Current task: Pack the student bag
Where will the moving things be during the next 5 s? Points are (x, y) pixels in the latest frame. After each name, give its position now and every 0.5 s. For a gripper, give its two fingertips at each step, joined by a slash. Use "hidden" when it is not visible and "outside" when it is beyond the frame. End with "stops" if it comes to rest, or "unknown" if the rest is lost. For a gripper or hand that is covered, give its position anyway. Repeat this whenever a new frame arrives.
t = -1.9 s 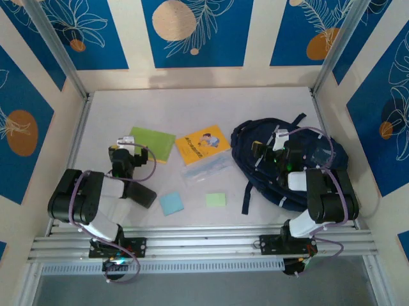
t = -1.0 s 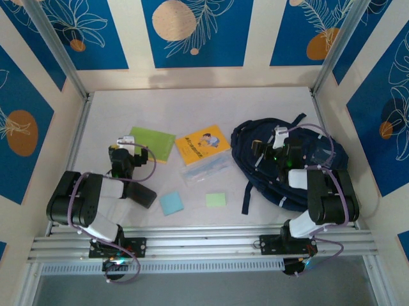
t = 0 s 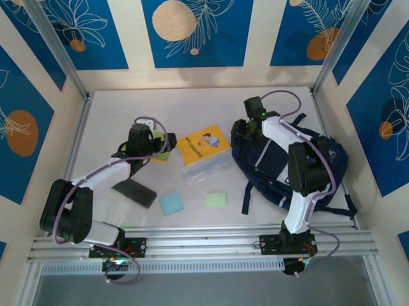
navy blue backpack: (288, 163) (268, 153) (251, 144) (246, 140) (243, 138) (239, 138) (236, 138) (236, 138) (234, 132) (233, 125) (233, 124)
yellow illustrated book: (203, 145) (197, 144) (191, 144) (188, 145) stops
green notebook: (150, 145) (145, 145) (140, 145) (136, 146) stops
robot's left gripper: (153, 139)/(173, 137) (161, 150)/(180, 147) (163, 154)/(181, 152) (164, 158)/(182, 155) (164, 158)/(182, 154) (174, 162)/(192, 161) (190, 159)/(207, 160) (193, 157)/(209, 159) (196, 160)/(211, 163) (211, 159)/(223, 164) (216, 155)/(227, 160)
robot's right gripper: (235, 133)/(248, 137) (240, 135)/(240, 135) (199, 114)/(199, 114) (209, 109)/(209, 109) (194, 113)/(197, 113) (210, 128)/(220, 131) (231, 166)/(243, 178) (237, 163)/(245, 178) (247, 165)/(247, 165) (246, 149)/(246, 149) (244, 148)/(244, 149)

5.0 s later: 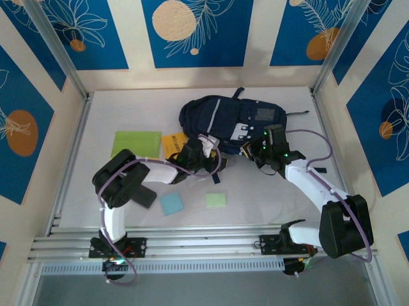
navy blue backpack: (233, 124) (233, 124) (233, 123) (233, 122) (233, 122) (235, 120) (237, 124) (247, 126) stops
robot's left gripper: (217, 154)/(227, 160) (225, 151)/(226, 151) (214, 151)/(214, 151) (203, 150)/(203, 150) (220, 154)/(221, 154) (229, 154)/(229, 154) (222, 160)/(222, 160) (199, 149)/(199, 149) (226, 159)/(226, 159) (240, 152)/(240, 152) (240, 156)/(240, 156)
robot's right gripper: (244, 148)/(244, 149) (245, 147)/(245, 147) (252, 147)/(252, 147) (262, 143)/(262, 143) (261, 129)/(269, 142) (239, 143)/(247, 160) (234, 148)/(234, 149) (250, 144)/(250, 144) (260, 125)/(270, 139) (256, 149)/(265, 166) (247, 161)/(247, 161)

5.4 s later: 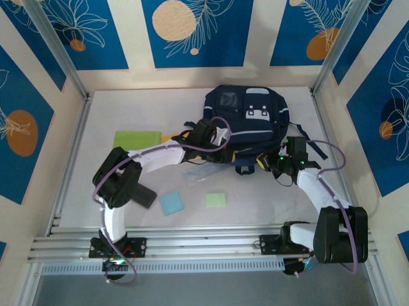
navy blue backpack: (246, 125) (248, 125) (251, 125) (257, 125) (262, 125) (266, 126) stops
robot's left gripper: (233, 158)/(233, 158) (205, 148)/(205, 148) (230, 150)/(230, 150) (249, 151)/(249, 151) (235, 154)/(235, 154) (214, 133)/(215, 133) (221, 123)/(223, 123) (185, 116)/(198, 116) (175, 126)/(187, 125) (172, 135)/(183, 134) (173, 143)/(183, 140)
robot's right gripper: (259, 160)/(259, 160) (266, 160)/(266, 160) (268, 149)/(276, 162) (264, 154)/(271, 174) (273, 161)/(273, 162) (272, 161)/(272, 162) (261, 160)/(266, 169) (233, 151)/(241, 158) (202, 152)/(211, 158) (197, 147)/(206, 154) (198, 135)/(207, 141)

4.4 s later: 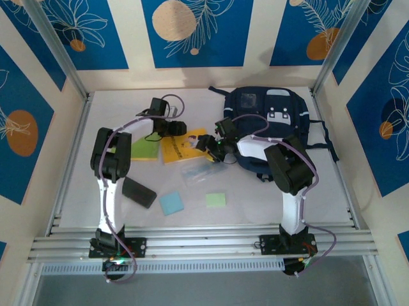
yellow illustrated book: (185, 145) (184, 147) (182, 148) (183, 148) (184, 148) (185, 147) (190, 149) (194, 152) stops
clear plastic pouch: (207, 169) (207, 169) (207, 169) (207, 169) (208, 169) (208, 169) (213, 171) (218, 173) stops
light green sticky note pad: (216, 200) (216, 200) (216, 200) (216, 200) (216, 200) (216, 200) (221, 202) (227, 204) (230, 205) stops
robot's left gripper: (174, 132)/(185, 131) (173, 142)/(183, 140) (165, 144)/(177, 142) (166, 144)/(177, 143) (165, 143)/(176, 142) (164, 143)/(177, 141) (168, 135)/(181, 131) (180, 146)/(187, 140) (185, 147)/(188, 143) stops
robot's right gripper: (197, 150)/(206, 156) (198, 134)/(207, 140) (194, 147)/(203, 153) (189, 147)/(197, 152) (190, 146)/(191, 147) (190, 144)/(190, 144) (195, 138)/(195, 138) (204, 146)/(204, 146) (206, 147)/(206, 147) (210, 151)/(210, 151) (209, 151)/(209, 151)

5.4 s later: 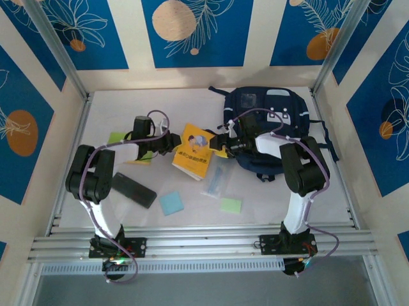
navy blue backpack: (267, 129) (267, 129) (267, 129) (267, 129) (267, 129) (267, 129) (265, 128) (255, 126) (226, 125) (213, 125) (213, 125)
yellow illustrated book: (196, 151) (187, 128) (178, 119) (180, 122) (200, 116) (252, 114) (292, 132) (284, 136) (251, 129) (256, 127) (279, 127)
clear plastic pouch: (219, 174) (219, 174) (219, 174) (219, 174) (219, 174) (219, 174) (219, 174) (217, 176) (210, 182) (207, 184) (207, 184)
robot's left gripper: (184, 143)/(185, 142) (174, 118)/(175, 117) (170, 117)/(170, 115) (172, 122)/(173, 121) (176, 128)/(180, 119) (202, 127)/(212, 122) (225, 141)/(236, 139) (230, 144)/(230, 144) (206, 155)/(208, 155) (200, 138)/(209, 141) (217, 139)/(227, 147)
robot's right gripper: (207, 148)/(215, 153) (199, 145)/(214, 156) (183, 135)/(191, 151) (183, 132)/(184, 141) (197, 128)/(197, 130) (252, 122)/(253, 124) (296, 153)/(297, 155) (287, 150)/(288, 151) (249, 141)/(250, 142) (253, 136)/(254, 138) (281, 139)/(281, 141)

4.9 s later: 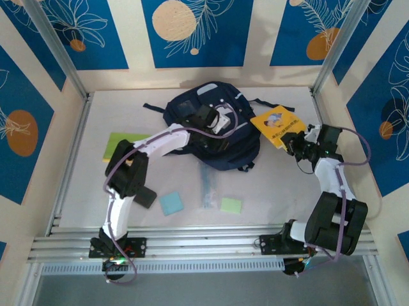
yellow illustrated book: (279, 127) (280, 129) (282, 129) (298, 129) (276, 126) (244, 123) (213, 120) (213, 120) hidden hidden hidden
robot's left gripper: (215, 137)/(225, 144) (216, 141)/(227, 151) (223, 146)/(223, 146) (218, 131)/(218, 131) (219, 116)/(219, 116) (220, 116)/(220, 116) (220, 117)/(220, 117) (220, 119)/(220, 119) (208, 124)/(215, 121) (157, 139)/(168, 133) (108, 142)/(120, 132)
robot's right gripper: (279, 138)/(280, 140) (282, 140)/(283, 142) (284, 139)/(285, 141) (298, 141)/(299, 142) (264, 143)/(265, 144) (226, 130)/(227, 132) (215, 125)/(218, 129) (239, 127)/(247, 135) (237, 134)/(249, 139) (194, 136)/(206, 138) (189, 139)/(200, 140)

